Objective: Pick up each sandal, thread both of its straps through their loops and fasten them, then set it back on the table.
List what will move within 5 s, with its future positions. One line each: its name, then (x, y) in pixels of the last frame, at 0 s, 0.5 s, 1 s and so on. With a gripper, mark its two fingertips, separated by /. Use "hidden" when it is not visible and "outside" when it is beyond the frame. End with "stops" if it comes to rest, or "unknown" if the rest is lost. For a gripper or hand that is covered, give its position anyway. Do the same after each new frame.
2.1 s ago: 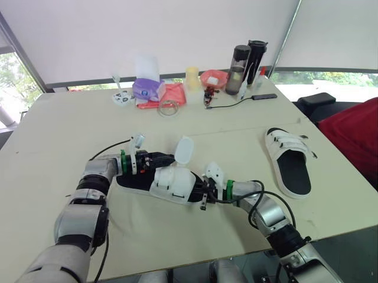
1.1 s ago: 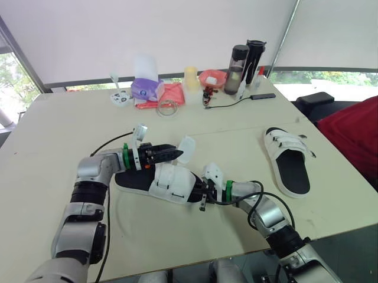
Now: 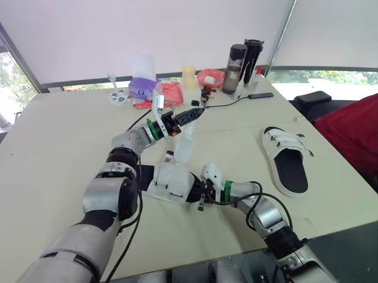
left gripper: (205, 109)/(203, 109) (199, 118)/(197, 117) (191, 147)/(189, 142) (180, 189)/(180, 177) (166, 210)/(164, 194) (165, 215)/(160, 199) (176, 223)/(170, 207) (182, 203)/(178, 193) (187, 177)/(184, 174) (187, 177)/(183, 175) (187, 185)/(183, 183)

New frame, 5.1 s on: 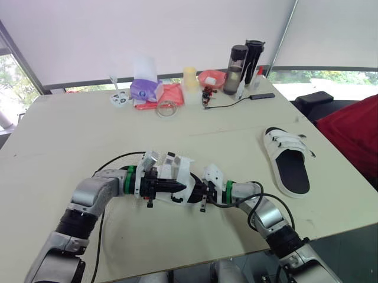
left gripper: (187, 187)/(183, 185) (185, 189)/(182, 187) (184, 191)/(180, 189) (179, 205)/(177, 198) (175, 214)/(169, 193) (175, 218)/(166, 198) (178, 216)/(169, 198) (177, 220)/(172, 210) (176, 215)/(174, 212) (178, 197)/(176, 194) (179, 178)/(178, 176)

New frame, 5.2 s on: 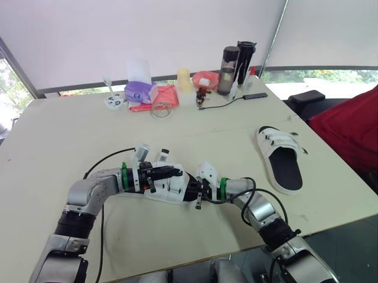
white and black strapped sandal: (155, 185) (155, 185) (155, 185) (154, 184) (155, 182) (156, 182) (157, 183) (157, 183) (159, 183) (163, 181) (165, 179)
left gripper: (180, 171)/(178, 169) (182, 167)/(174, 156) (182, 162)/(175, 153) (186, 157)/(183, 153) (187, 151)/(186, 149) (185, 154)/(184, 152) (182, 155)/(178, 150) (176, 152)/(167, 142) (172, 160)/(162, 149) (167, 176)/(160, 166) (172, 177)/(166, 172)
right gripper: (185, 189)/(187, 195) (186, 189)/(187, 195) (185, 189)/(187, 195) (185, 189)/(186, 195) (185, 188)/(187, 193) (186, 187)/(187, 193) (186, 188)/(187, 193) (187, 188)/(188, 194) (198, 188)/(196, 200) (217, 187)/(210, 208) (229, 186)/(219, 213)

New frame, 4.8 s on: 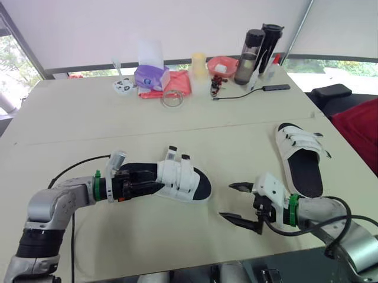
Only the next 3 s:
white and black strapped sandal: (165, 180) (165, 177) (168, 174) (159, 160) (150, 146) (143, 143) (143, 143)
left gripper: (165, 185)/(159, 176) (182, 164)/(176, 166) (184, 167)/(178, 169) (170, 145)/(166, 148) (155, 122)/(154, 126) (145, 119)/(145, 127) (155, 143)/(138, 146)
right gripper: (229, 186)/(219, 213) (229, 186)/(219, 213) (230, 185)/(220, 211) (230, 172)/(217, 197) (229, 159)/(214, 182) (230, 161)/(215, 183) (238, 152)/(220, 167)

